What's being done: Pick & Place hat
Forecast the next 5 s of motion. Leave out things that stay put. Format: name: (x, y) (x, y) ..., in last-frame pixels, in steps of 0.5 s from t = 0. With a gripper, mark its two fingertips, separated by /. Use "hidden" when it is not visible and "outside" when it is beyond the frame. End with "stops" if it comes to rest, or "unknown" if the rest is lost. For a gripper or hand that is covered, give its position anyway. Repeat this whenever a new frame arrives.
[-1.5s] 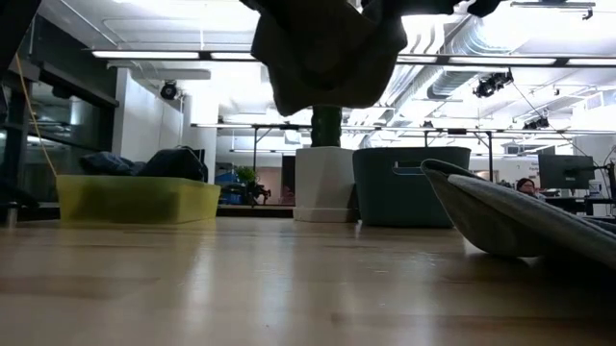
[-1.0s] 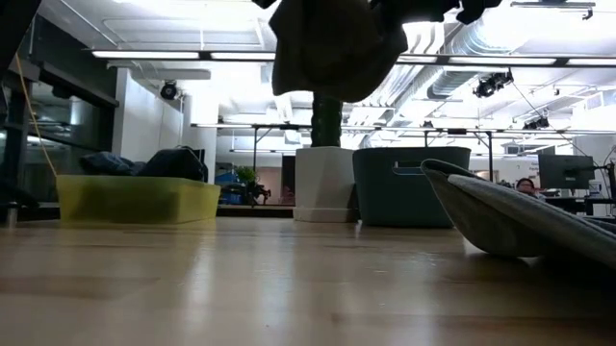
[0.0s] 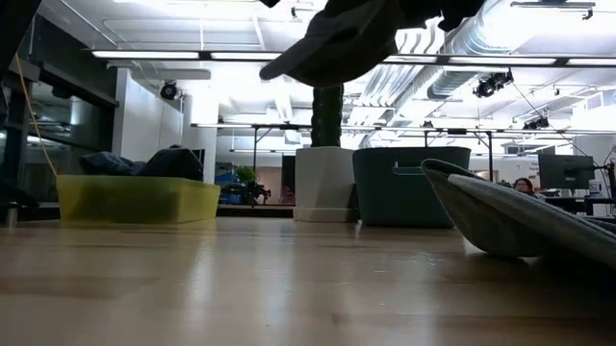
light grey baseball cap: (341, 40) (346, 50) (351, 59) (366, 71) (404, 64) (415, 83) (409, 118) (406, 136) (411, 153) (422, 169) (421, 175)
robot's left gripper: (351, 8)/(351, 8) (351, 8)/(351, 8) (351, 9)/(351, 9) (339, 24)/(356, 11) (272, 13)/(287, 9) (235, 27)/(246, 26) (237, 56)/(246, 50) (276, 57)/(280, 48) stops
robot's right gripper: (361, 27)/(354, 20) (360, 31)/(360, 30) (364, 38)/(364, 38) (377, 44)/(377, 44) (417, 37)/(417, 37) (424, 60)/(424, 60) (425, 91)/(425, 91) (417, 107)/(418, 107) (419, 126)/(419, 126) (427, 143)/(427, 143) (428, 165)/(428, 165)

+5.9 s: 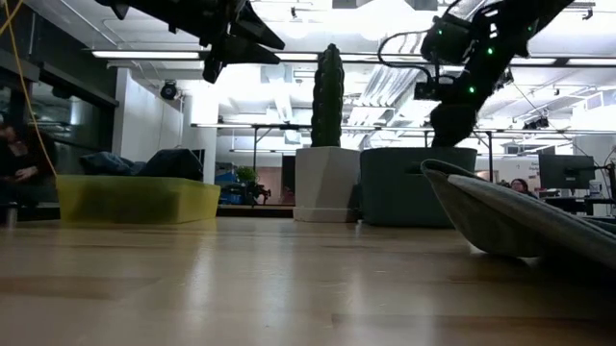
robot's left gripper: (280, 58)/(284, 48) (280, 58)/(284, 48) (279, 59)/(283, 48) (298, 70)/(300, 56) (328, 84)/(334, 65) (364, 135)/(382, 114) (372, 119)/(421, 64) (386, 191)/(448, 135) (405, 195)/(465, 137) (472, 212)/(535, 146) (470, 207)/(533, 145)
robot's right gripper: (426, 158)/(429, 153) (429, 140)/(429, 136) (429, 89)/(429, 94) (489, 67)/(482, 84) (580, 77)/(564, 98) outside outside outside/(614, 91) outside/(597, 89) outside/(590, 89) outside/(587, 88)

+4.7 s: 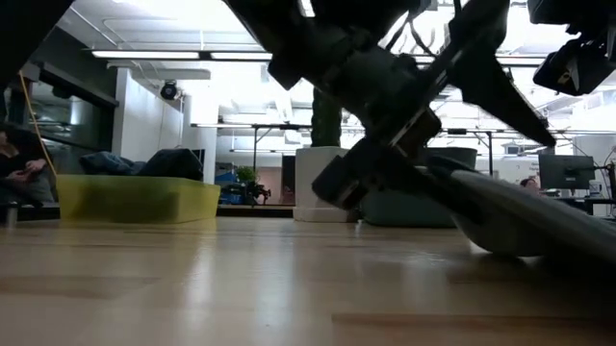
dark grey baseball cap: (542, 219) (542, 219) (545, 217) (545, 208) (522, 152) (511, 143) (511, 139) stops
robot's left gripper: (474, 212)/(541, 144) (465, 209)/(502, 177) (488, 194)/(489, 193) (465, 155)/(465, 155) (440, 64)/(440, 64) (428, 65)/(428, 65) (427, 62)/(427, 62) (425, 64)/(425, 64) (424, 65)/(424, 65) (424, 64)/(424, 64) (428, 60)/(428, 60)
robot's right gripper: outside/(589, 88) outside/(587, 88) (614, 56)/(585, 86) outside/(585, 85) (562, 40)/(533, 65) (527, 32)/(504, 52) (515, 52)/(491, 75) (508, 75)/(483, 100) (499, 81)/(468, 112) (487, 97)/(471, 113) (481, 109)/(480, 109)

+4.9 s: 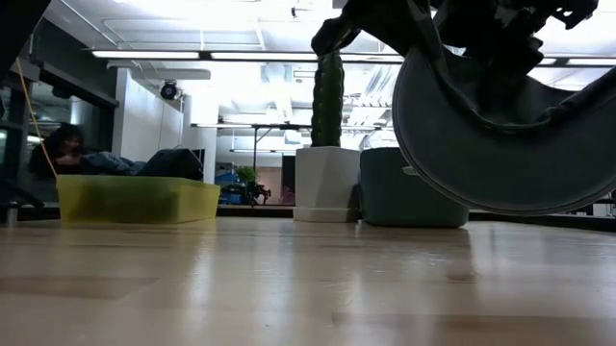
dark grey baseball cap: (507, 136) (508, 153) (510, 150) (504, 105) (477, 66) (446, 68) (427, 81) (414, 97) (407, 117) (410, 140) (415, 161)
robot's left gripper: (427, 61)/(427, 61) (421, 65)/(443, 46) (329, 63)/(359, 42) (291, 90)/(317, 81) (271, 102)/(295, 90) (256, 125)/(276, 104) (270, 115)/(280, 86) (277, 106)/(279, 78) (242, 97)/(241, 69) (234, 91)/(232, 62) (233, 92)/(232, 63)
robot's right gripper: (481, 108)/(480, 108) (485, 111)/(485, 111) (496, 117)/(496, 117) (487, 60)/(487, 60) (466, 19)/(466, 19) (437, 43)/(437, 43) (416, 52)/(416, 52) (403, 70)/(403, 70) (397, 94)/(397, 94) (396, 118)/(396, 118) (412, 146)/(412, 146)

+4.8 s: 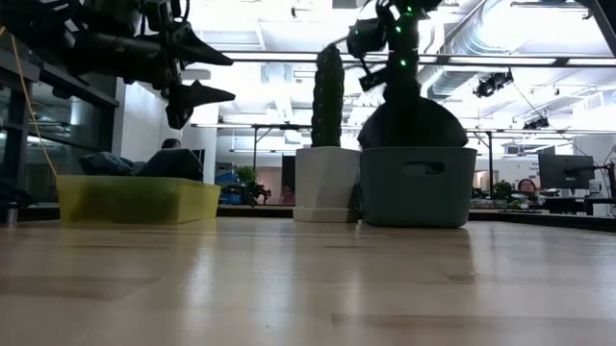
dark grey baseball cap: (412, 150) (418, 174) (423, 173) (427, 173) (430, 170) (431, 169) (431, 170) (432, 172) (433, 176) (435, 178) (437, 178)
teal plastic basket: (417, 186) (417, 186) (421, 186) (424, 186) (426, 186) stops
robot's left gripper: (233, 92)/(232, 62) (233, 93)/(232, 63) (232, 95)/(232, 65) (232, 95)/(232, 65) (232, 95)/(232, 65) (223, 84)/(222, 54) (206, 85)/(206, 56) (194, 83)/(194, 54) stops
robot's right gripper: (404, 128)/(404, 128) (422, 162)/(422, 162) (411, 166)/(411, 166) (423, 169)/(423, 169) (428, 169)/(425, 168) (424, 137)/(415, 140) (394, 128)/(386, 128) (383, 143)/(375, 139) (387, 158)/(378, 153) (388, 158)/(388, 158) (402, 163)/(402, 163)

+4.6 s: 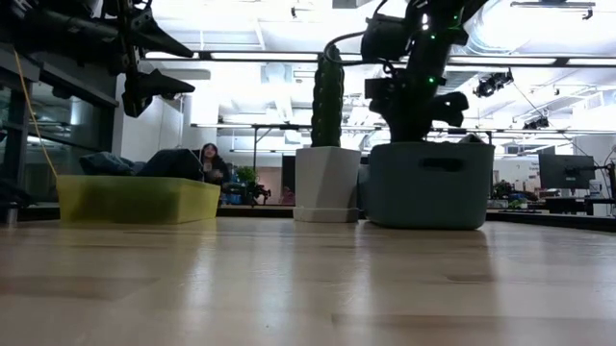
robot's left gripper: (193, 84)/(193, 55) (193, 84)/(193, 55) (193, 84)/(193, 55) (192, 85)/(193, 56) (192, 86)/(192, 57) (192, 87)/(193, 58) (191, 90)/(192, 61) (191, 90)/(193, 62) (183, 66)/(185, 39) (160, 71)/(162, 44) (165, 85)/(163, 57)
robot's right gripper: (394, 160)/(393, 160) (401, 166)/(401, 166) (395, 166)/(394, 166) (403, 142)/(396, 143) (435, 109)/(432, 110) (468, 136)/(468, 136) (465, 171)/(465, 171) (453, 158)/(453, 158) (457, 150)/(457, 150) (474, 97)/(474, 97) (485, 69)/(485, 69)

